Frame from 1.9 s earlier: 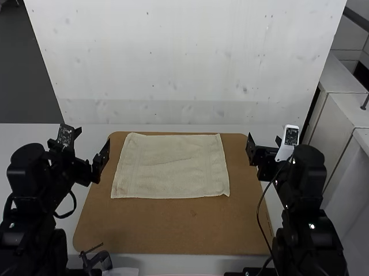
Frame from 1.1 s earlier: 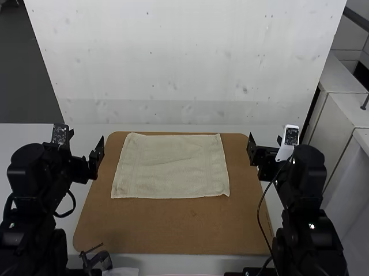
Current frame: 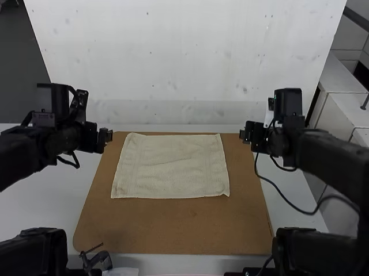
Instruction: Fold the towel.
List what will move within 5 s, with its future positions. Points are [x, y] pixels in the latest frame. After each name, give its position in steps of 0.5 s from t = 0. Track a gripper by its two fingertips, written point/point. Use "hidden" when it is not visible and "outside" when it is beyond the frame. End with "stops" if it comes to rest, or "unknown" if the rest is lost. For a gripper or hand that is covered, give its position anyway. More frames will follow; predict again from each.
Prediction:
cream towel: [171, 166] [171, 166] [171, 166] [171, 166] [171, 166] [171, 166] [171, 166] [171, 165] [172, 158] [177, 146] [176, 148]
left gripper: [112, 133]/[88, 128] [116, 133]/[94, 127] [118, 134]/[97, 128] [119, 135]/[98, 129] [129, 140]/[111, 135] [134, 141]/[122, 137] [134, 140]/[131, 139] [135, 133]/[132, 131] [136, 116]/[133, 115] [136, 111]/[133, 110] [129, 120]/[126, 118]
right gripper: [240, 134]/[263, 136] [226, 140]/[248, 140] [215, 144]/[237, 144] [210, 144]/[230, 144] [211, 143]/[220, 143] [212, 143]/[215, 143] [212, 143]/[215, 143] [211, 141]/[215, 141] [212, 134]/[216, 134] [215, 116]/[219, 116] [219, 124]/[222, 124]

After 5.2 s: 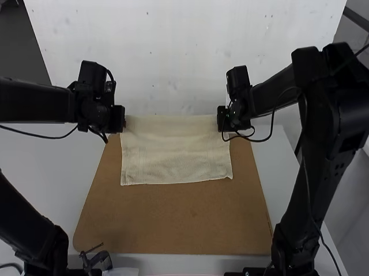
cream towel: [176, 149] [175, 162] [175, 164] [176, 165] [177, 166] [178, 170] [179, 170] [179, 170] [192, 169] [207, 167] [222, 165]
left gripper: [126, 123]/[123, 121] [126, 145]/[123, 144] [123, 151]/[121, 149] [127, 154]/[124, 152] [130, 157]/[127, 155] [139, 162]/[124, 155] [127, 143]/[108, 137] [124, 138]/[104, 133] stops
right gripper: [220, 128]/[224, 128] [223, 145]/[226, 145] [225, 154]/[228, 154] [223, 154]/[226, 154] [221, 155]/[225, 155] [220, 153]/[233, 154] [222, 154]/[239, 155] [226, 166]/[234, 165] [234, 162]/[240, 162] [244, 155]/[249, 155] [253, 148]/[258, 148]

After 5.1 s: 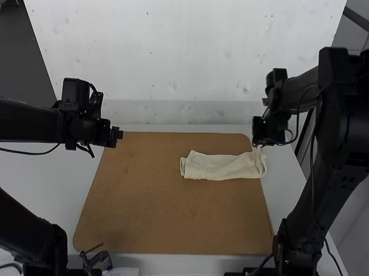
cream towel: [225, 165] [219, 165] [213, 165] [208, 165] stops
left gripper: [123, 136]/[103, 130] [122, 137]/[102, 132] [122, 139]/[102, 134] [122, 140]/[101, 135] [122, 141]/[101, 136] [122, 141]/[101, 136] [120, 141]/[99, 137] [119, 138]/[98, 134] [116, 122]/[93, 116] [112, 95]/[84, 90] [91, 82]/[57, 79]
right gripper: [255, 146]/[259, 146] [229, 151]/[239, 150] [203, 156]/[218, 154] [184, 159]/[202, 156] [192, 155]/[203, 154] [187, 166]/[191, 165] [182, 166]/[186, 164] [183, 156]/[199, 153] [204, 115]/[227, 114] [235, 108]/[260, 110] [253, 108]/[282, 111]

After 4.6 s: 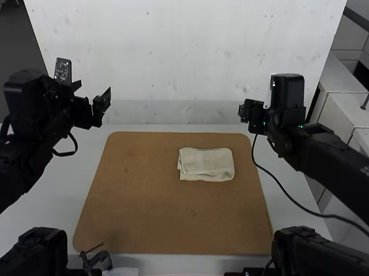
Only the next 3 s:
left gripper: [110, 87]/[81, 81] [86, 81]/[51, 79] [77, 84]/[40, 86] [91, 106]/[59, 104] [105, 131]/[76, 123] [107, 136]/[78, 128] [107, 137]/[78, 129]
right gripper: [240, 108]/[266, 109] [256, 108]/[286, 112] [266, 110]/[298, 115] [264, 116]/[295, 121] [261, 124]/[290, 128] [255, 129]/[285, 134] [254, 131]/[284, 135]

